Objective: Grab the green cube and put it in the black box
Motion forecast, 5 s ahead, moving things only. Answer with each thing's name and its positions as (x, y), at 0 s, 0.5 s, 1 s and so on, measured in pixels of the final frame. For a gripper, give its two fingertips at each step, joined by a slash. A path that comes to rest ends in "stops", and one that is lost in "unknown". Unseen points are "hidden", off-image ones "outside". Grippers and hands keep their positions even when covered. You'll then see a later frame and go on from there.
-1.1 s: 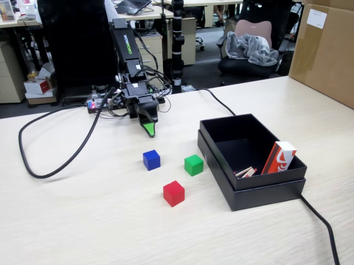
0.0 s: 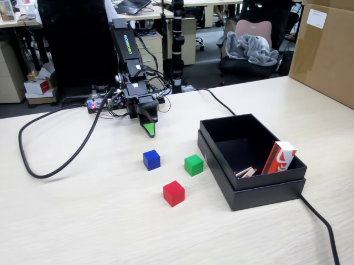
green cube: (194, 165) (194, 165) (194, 165) (194, 165) (194, 165) (194, 165) (193, 165) (191, 164) (195, 158) (221, 132) (225, 137)
black robot gripper: (152, 137)/(153, 134) (152, 137)/(153, 134) (153, 136)/(154, 132) (155, 130)/(159, 124) (157, 124)/(163, 115) (175, 140)/(192, 142) (185, 153)/(203, 160) (185, 159)/(200, 167) (191, 159)/(203, 166) (216, 131)/(231, 134) (221, 135)/(234, 140)

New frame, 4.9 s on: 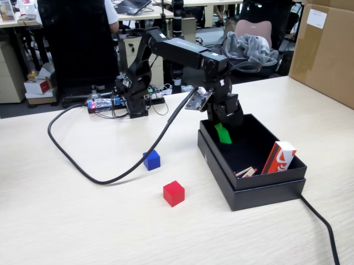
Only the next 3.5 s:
green cube: (226, 135) (223, 144) (225, 150) stops
black robot gripper: (222, 132)/(236, 137) (219, 135)/(234, 137) (221, 122)/(244, 116) (168, 107)/(179, 96) (149, 124)/(153, 117) (148, 130)/(151, 124) (148, 135)/(149, 131) (147, 139)/(148, 136)

